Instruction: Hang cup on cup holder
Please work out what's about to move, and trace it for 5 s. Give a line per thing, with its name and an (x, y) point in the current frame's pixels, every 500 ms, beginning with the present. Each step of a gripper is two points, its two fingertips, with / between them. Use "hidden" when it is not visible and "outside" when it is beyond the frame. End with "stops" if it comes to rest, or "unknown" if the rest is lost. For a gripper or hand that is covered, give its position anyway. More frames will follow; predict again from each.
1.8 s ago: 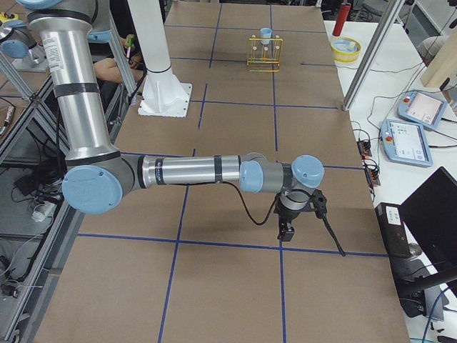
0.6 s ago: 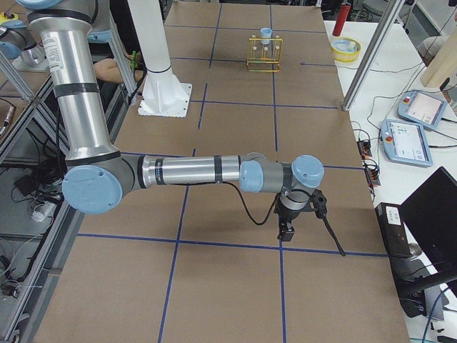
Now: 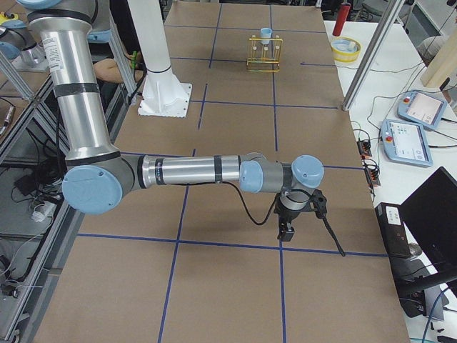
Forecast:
left gripper: outside outside outside (259, 26)/(260, 23) (260, 30)/(261, 27) (262, 35)/(263, 31) (264, 37)/(264, 34) stops

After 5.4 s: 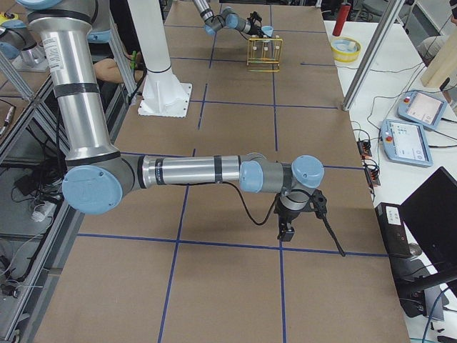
light blue cup: (267, 34) (266, 19) (264, 8) (263, 6) (262, 3) (260, 3) (256, 8) (253, 13) (251, 18) (252, 19) (254, 21)
left gripper: (266, 36)/(266, 33) (266, 22)/(266, 19) (266, 12)/(266, 9) (263, 11)/(264, 7) (261, 9)/(261, 6) (259, 10)/(259, 6) (256, 14)/(257, 10) (254, 18)/(254, 15) (252, 21)/(252, 18) (253, 22)/(253, 20) (256, 25)/(256, 22)

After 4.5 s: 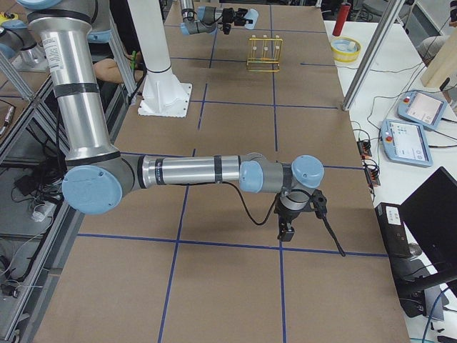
light blue cup: (251, 19) (254, 21) (257, 23) (259, 26) (259, 30) (257, 35) (255, 40) stops
left gripper: (253, 22)/(253, 19) (256, 24)/(256, 22) (258, 27)/(258, 24) (260, 29)/(260, 27) (261, 32)/(261, 28) (261, 32)/(262, 26) (261, 33)/(262, 24) (261, 30)/(263, 19) (261, 22)/(262, 9) (261, 17)/(261, 2) outside

